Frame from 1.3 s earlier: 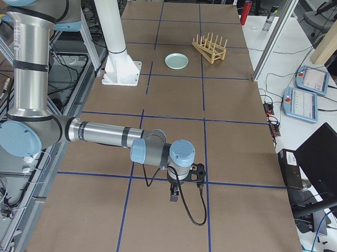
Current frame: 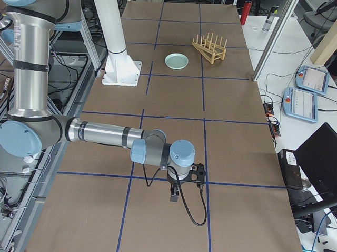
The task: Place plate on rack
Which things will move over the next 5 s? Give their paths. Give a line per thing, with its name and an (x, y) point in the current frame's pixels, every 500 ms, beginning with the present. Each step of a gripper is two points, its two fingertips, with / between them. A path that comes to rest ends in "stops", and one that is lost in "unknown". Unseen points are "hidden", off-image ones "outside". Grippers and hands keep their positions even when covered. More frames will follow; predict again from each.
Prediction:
pale green plate: (176, 61) (176, 61) (176, 61) (176, 61) (176, 61) (176, 61) (176, 61) (176, 61) (178, 59) (189, 47) (200, 39)
right gripper: outside outside outside (191, 62)/(193, 59) (186, 65)/(188, 62) (180, 69)/(183, 66) (178, 69)/(181, 67) (178, 68)/(180, 66) (180, 64)/(181, 62) (192, 45)/(192, 44) (202, 33)/(202, 32)

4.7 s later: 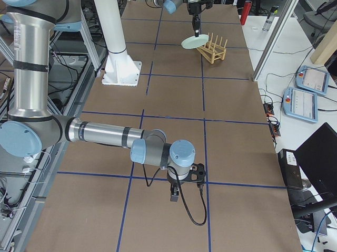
pale green plate: (195, 41) (204, 36) (213, 31) (223, 26) (223, 29) (222, 33) (220, 37) (219, 40) stops
right gripper: (197, 37)/(197, 36) (206, 30)/(206, 29) (214, 23)/(215, 22) (223, 16)/(224, 15) (223, 19)/(224, 18) (222, 23)/(223, 22) (220, 27)/(222, 24) (217, 29)/(219, 24) (212, 24)/(213, 20) outside outside

